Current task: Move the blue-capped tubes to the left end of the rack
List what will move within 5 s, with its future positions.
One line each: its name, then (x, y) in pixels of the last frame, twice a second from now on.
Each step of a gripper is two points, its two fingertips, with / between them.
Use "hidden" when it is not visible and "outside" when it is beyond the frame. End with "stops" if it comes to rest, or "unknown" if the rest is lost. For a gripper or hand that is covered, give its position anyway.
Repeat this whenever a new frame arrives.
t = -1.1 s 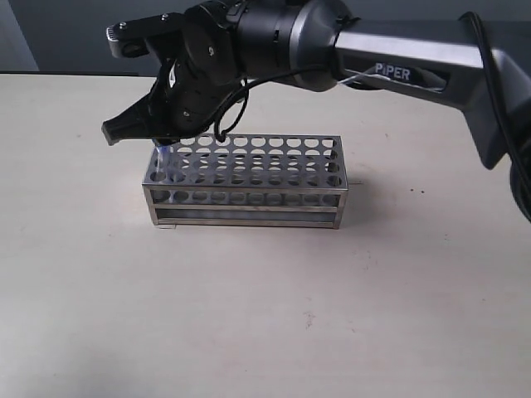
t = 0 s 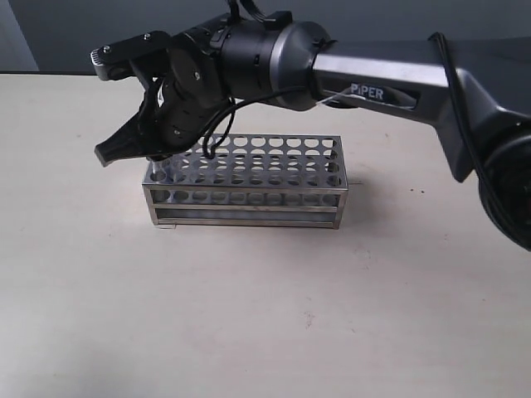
robot's right gripper: (147, 155)/(158, 150) (148, 160)/(159, 155) (143, 176)/(179, 160) (151, 172)/(187, 156) (182, 159)/(204, 149) (94, 118)/(94, 118) outside outside outside outside outside

